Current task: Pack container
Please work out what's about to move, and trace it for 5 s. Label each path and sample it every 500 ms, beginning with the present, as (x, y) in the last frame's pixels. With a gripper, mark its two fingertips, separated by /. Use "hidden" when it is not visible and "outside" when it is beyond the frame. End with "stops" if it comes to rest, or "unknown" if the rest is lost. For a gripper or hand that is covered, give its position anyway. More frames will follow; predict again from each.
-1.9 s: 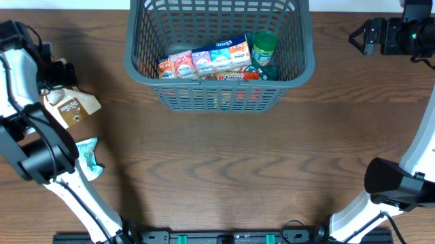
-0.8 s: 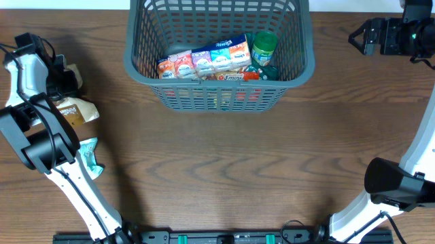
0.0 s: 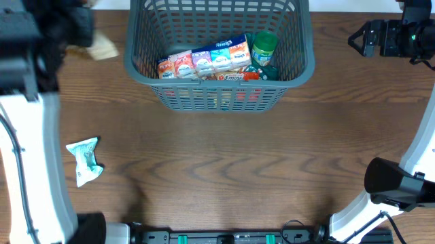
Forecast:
beige and brown snack bag: (84, 35) (209, 26) (207, 49) (203, 53) (198, 61) (195, 68) stops
small light teal packet: (85, 161) (85, 161) (85, 161) (85, 161) (85, 161) (85, 161) (85, 148) (85, 132) (85, 117) (146, 21) (205, 20)
robot's left gripper: (75, 3)/(87, 6) (207, 3)/(211, 13) (202, 33)/(210, 52) outside/(194, 22) (21, 95)/(79, 98) (44, 139)/(84, 125) (72, 161)/(103, 145) (89, 161)/(98, 155) (80, 103)/(82, 102) outside (205, 11)/(209, 19)

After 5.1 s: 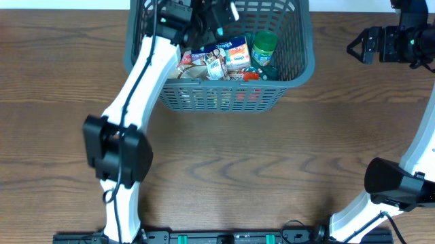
small light teal packet: (215, 24) hidden hidden (187, 49) stops
robot's left gripper: (202, 18)/(207, 30) (175, 18)/(196, 47) (77, 52)/(125, 71) (89, 98)/(133, 108) (108, 130)/(146, 133) stops
robot's right gripper: (354, 48)/(393, 48) (361, 25)/(402, 24) (368, 25)/(412, 29) (362, 65)/(412, 69) (320, 127)/(360, 129) (317, 139)/(355, 141) (316, 140)/(355, 142) (319, 160)/(361, 158) (297, 139)/(335, 131) (292, 141)/(329, 133) (293, 141)/(329, 133)

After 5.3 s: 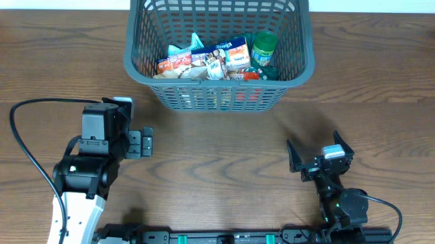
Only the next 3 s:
robot's left gripper: (107, 130)/(145, 132) (115, 130)/(152, 134) (105, 127)/(146, 131) (113, 137)/(150, 138) stops

